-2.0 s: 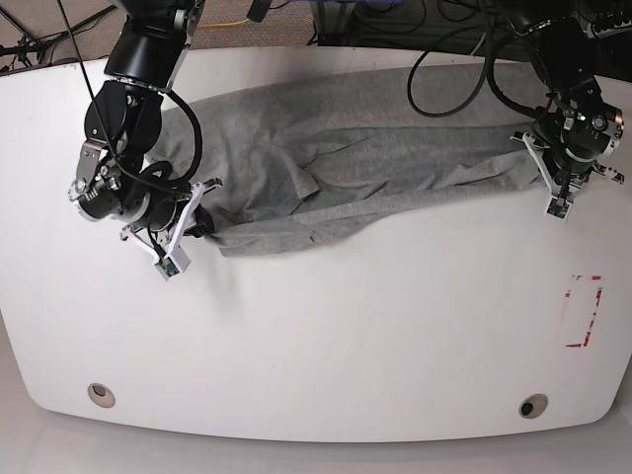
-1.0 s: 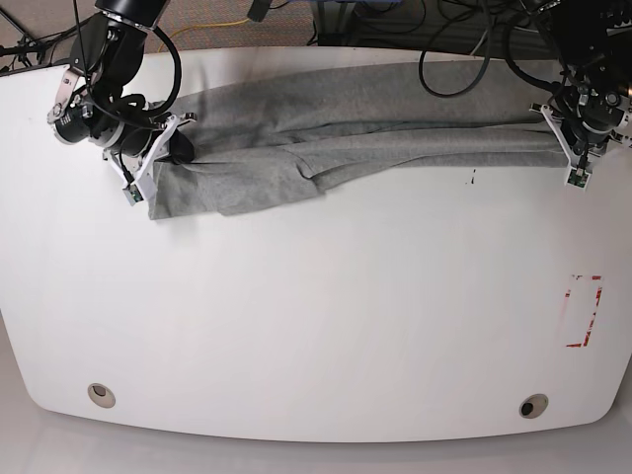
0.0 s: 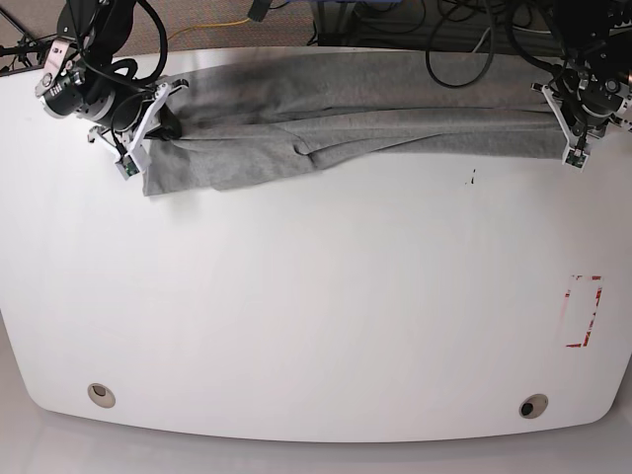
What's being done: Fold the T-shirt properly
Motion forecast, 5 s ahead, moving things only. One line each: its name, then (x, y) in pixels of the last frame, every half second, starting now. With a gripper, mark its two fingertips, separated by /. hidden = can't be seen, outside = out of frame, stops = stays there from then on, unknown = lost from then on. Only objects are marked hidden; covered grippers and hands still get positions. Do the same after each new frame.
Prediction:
grey T-shirt: (341, 115) (346, 107) (348, 104) (348, 104) (346, 113) (331, 154) (319, 176) (317, 176) (317, 174) (311, 173) (286, 179)
robot's left gripper: (576, 135)/(574, 135) (569, 124)/(568, 123) (582, 135)/(549, 120) (593, 164)/(558, 151) (581, 139)/(548, 129) (548, 192)/(516, 182) (562, 200)/(529, 193) (545, 186)/(509, 182) (529, 185)/(502, 183) (524, 195)/(521, 195) (431, 202)/(427, 199)
robot's right gripper: (175, 138)/(175, 138) (166, 114)/(161, 116) (162, 112)/(123, 121) (203, 142)/(189, 146) (202, 132)/(193, 134) (164, 184)/(157, 185) (156, 203)/(147, 204) (156, 201)/(148, 201) (154, 195)/(146, 196) stops

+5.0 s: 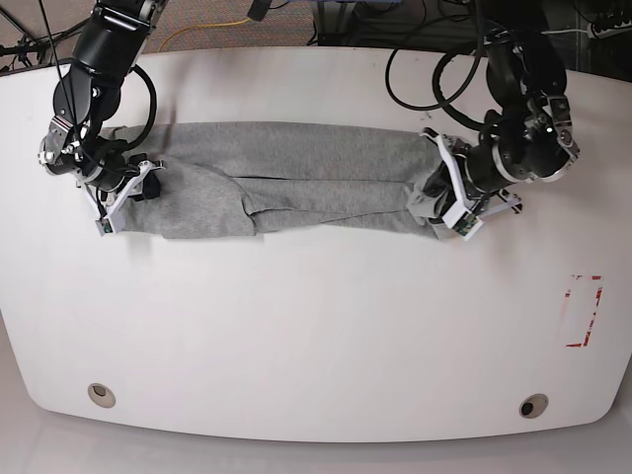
grey T-shirt: (286, 179) (263, 181) (263, 180) (263, 178) (263, 177) (263, 177) (263, 177) (260, 178) (238, 189) (215, 199) (229, 196)
robot's left gripper: (431, 202)/(427, 199) (340, 202)/(337, 199) (331, 203)/(316, 185) (301, 233)/(274, 199) (400, 211)/(370, 184) (404, 193)/(376, 171) (406, 194)/(378, 173) (405, 194)/(377, 172) (372, 205)/(345, 186) (294, 200)/(268, 184) (291, 200)/(265, 185)
robot's right gripper: (155, 195)/(146, 196) (155, 195)/(146, 196) (156, 195)/(148, 196) (161, 196)/(152, 196) (160, 207)/(140, 210) (99, 225)/(65, 216) (118, 188)/(93, 174) (174, 185)/(153, 180) (130, 199)/(126, 198) (154, 221)/(149, 224) (210, 200)/(195, 208)

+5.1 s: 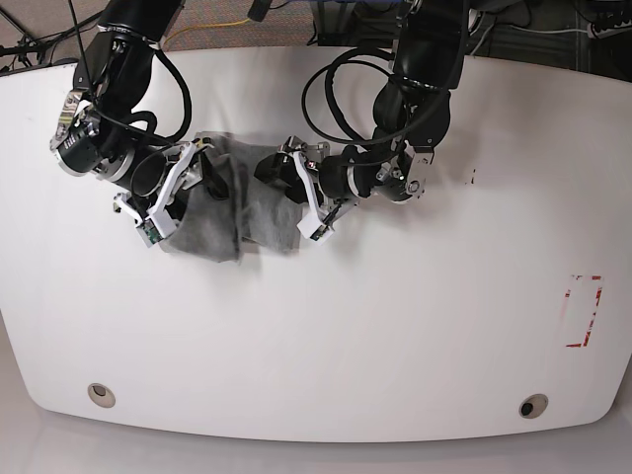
grey T-shirt: (232, 196) (231, 195) (231, 195) (231, 195) (240, 195) (240, 195) (240, 195) (240, 195) (245, 192) (276, 184) (322, 186)
robot's left gripper: (291, 200)/(265, 185) (293, 224)/(266, 209) (417, 257)/(391, 248) (478, 249)/(450, 241) (491, 243)/(462, 233) (420, 214)/(393, 195) (318, 191)/(297, 170) (269, 172)/(261, 163) (303, 193)/(295, 184) (345, 236)/(337, 227) (379, 291)/(370, 283)
robot's right gripper: (221, 201)/(196, 215) (233, 201)/(189, 222) (183, 183)/(148, 194) (292, 165)/(261, 180) (325, 168)/(291, 191) (225, 201)/(193, 216) (168, 238)/(159, 242) (189, 253)/(179, 256) (185, 228)/(176, 231) (211, 177)/(201, 182) (314, 157)/(305, 164)

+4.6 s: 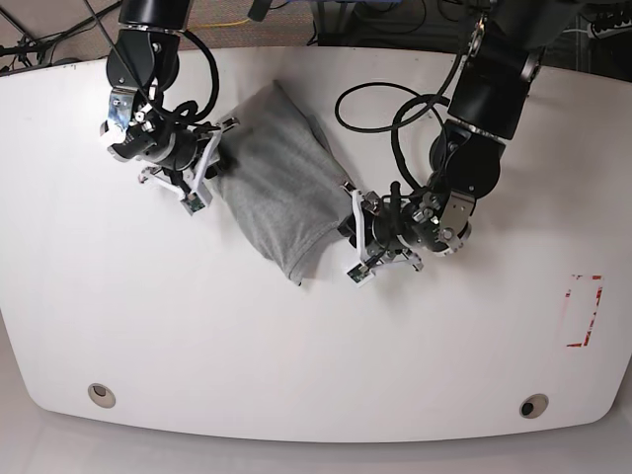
grey T-shirt: (282, 183) (332, 187) (377, 192) (398, 200) (419, 207) (585, 186) (613, 172) stops
robot's left gripper: (348, 245)/(340, 237) (390, 301)/(381, 294) (375, 254)/(360, 244) (369, 223)/(332, 212) (417, 220)/(384, 207) (599, 201)/(570, 189) outside/(612, 217) (567, 268)/(533, 253) (511, 199)/(472, 188) (487, 53)/(448, 38) outside
robot's right gripper: (220, 173)/(210, 177) (327, 155)/(318, 163) (293, 184)/(284, 191) (205, 188)/(195, 192) (201, 177)/(190, 181) (201, 175)/(190, 179) (201, 171)/(191, 175) (163, 201)/(152, 205) (144, 182)/(133, 185) (149, 75)/(138, 76) outside

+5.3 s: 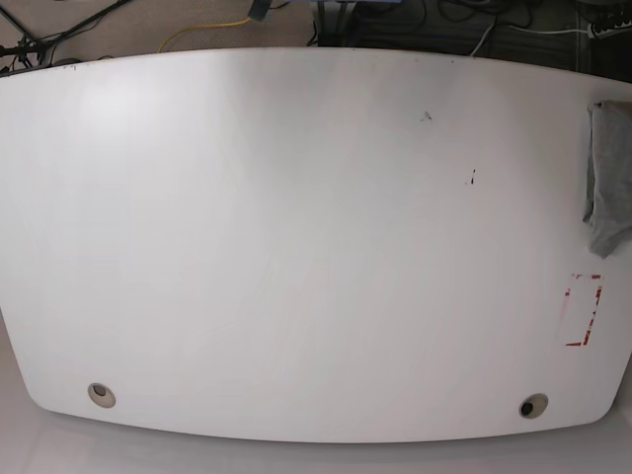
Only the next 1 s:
robot's left gripper: outside outside (453, 11)/(425, 6)

